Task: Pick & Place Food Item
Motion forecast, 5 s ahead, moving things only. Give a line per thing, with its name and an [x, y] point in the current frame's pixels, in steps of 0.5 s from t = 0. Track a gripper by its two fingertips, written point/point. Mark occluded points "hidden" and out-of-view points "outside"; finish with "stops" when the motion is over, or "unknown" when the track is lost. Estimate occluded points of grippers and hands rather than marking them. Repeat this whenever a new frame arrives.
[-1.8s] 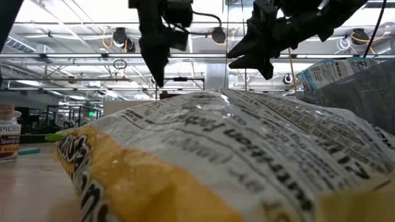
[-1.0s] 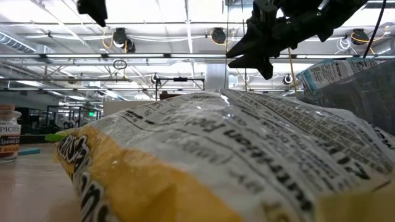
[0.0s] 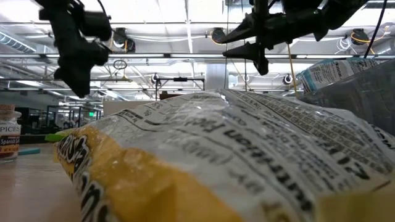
robot's left gripper: [85, 99]/[90, 95] [92, 122]/[98, 118] [87, 134]/[92, 130] [82, 139]/[85, 136] [76, 134]/[76, 134] [76, 129]/[77, 129] [75, 131]/[80, 126] [77, 130]/[81, 125] [70, 140]/[74, 135] [69, 135]/[69, 135] [63, 134]/[63, 134]

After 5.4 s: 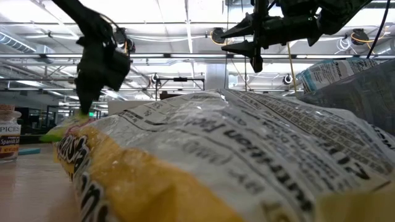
ramen noodle packet: [75, 130] [77, 136] [77, 137] [77, 137] [77, 137] [76, 137] [76, 137] [74, 137] [79, 123] [100, 104] [125, 62]
robot's left gripper: [84, 109]/[84, 109] [92, 95]/[92, 94] [85, 109]/[90, 105] [83, 127]/[94, 120] [87, 134]/[98, 127] [89, 139]/[100, 132] [91, 140]/[96, 137] [89, 137]/[89, 137] [100, 103]/[100, 103] [110, 77]/[110, 77] [130, 31]/[130, 31]
robot's right gripper: [221, 35]/[222, 46] [221, 35]/[222, 46] [221, 35]/[222, 45] [221, 36]/[222, 46] [221, 36]/[222, 46] [221, 35]/[222, 46] [221, 35]/[222, 46] [221, 35]/[222, 45] [220, 18]/[220, 28] outside/[214, 5] outside

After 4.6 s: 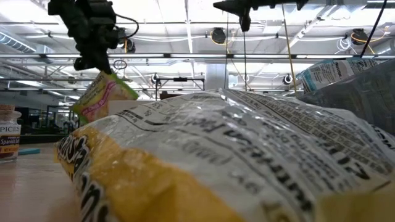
ramen noodle packet: [104, 101] [130, 52] [149, 54] [164, 52] [169, 46] [170, 47] [169, 46] [194, 34] [225, 19] [260, 5] hidden
robot's left gripper: [112, 72]/[112, 72] [134, 24]/[134, 24] [157, 29]/[157, 29] [169, 20]/[169, 20] [171, 17]/[171, 17] [171, 16]/[171, 16] [171, 16]/[171, 16] [175, 14]/[177, 2] [155, 6]/outside [148, 15]/[151, 2] [153, 15]/[157, 1]
robot's right gripper: outside/[214, 4] outside/[193, 1] [177, 12]/[178, 20] [178, 22]/[180, 29] [180, 25]/[182, 32] [181, 29]/[181, 29] [181, 28]/[181, 28] [186, 22]/[186, 22] outside outside outside

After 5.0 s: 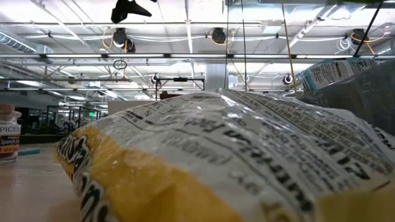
ramen noodle packet: hidden [368, 2] [365, 23] [360, 43] [353, 60] [356, 67] [357, 71] [358, 75] [357, 78] [359, 80] [363, 84]
robot's left gripper: [153, 15]/[157, 1] [163, 7]/outside [166, 5]/outside stops
robot's right gripper: outside outside outside outside [340, 25]/[340, 25] [342, 33]/[342, 33] [345, 37]/[345, 37] [347, 45]/[347, 45] [344, 47]/[344, 47] [345, 47]/[345, 47] [347, 43]/[341, 49]

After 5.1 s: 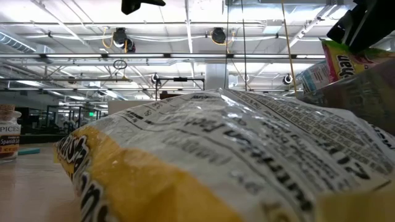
robot's left gripper: [166, 5]/outside [166, 5]/outside [170, 0]/outside outside outside outside outside outside outside [53, 12]/outside [13, 41]/[38, 32]
robot's right gripper: [348, 42]/[340, 49] [344, 16]/[335, 27] outside outside outside outside outside outside outside outside outside

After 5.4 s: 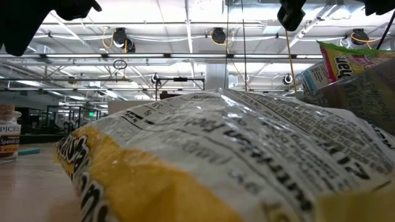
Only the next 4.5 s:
glass spice jar: [4, 134] [4, 134] [4, 134] [5, 134] [6, 135] [4, 135] [7, 128] [30, 91] [86, 57] [151, 27]
robot's left gripper: outside/[10, 58] outside outside/[18, 90] outside/[16, 118] outside/[16, 141] outside/[5, 145] outside [11, 110]/[35, 102] [87, 71]/[107, 55] [160, 37]/[173, 16]

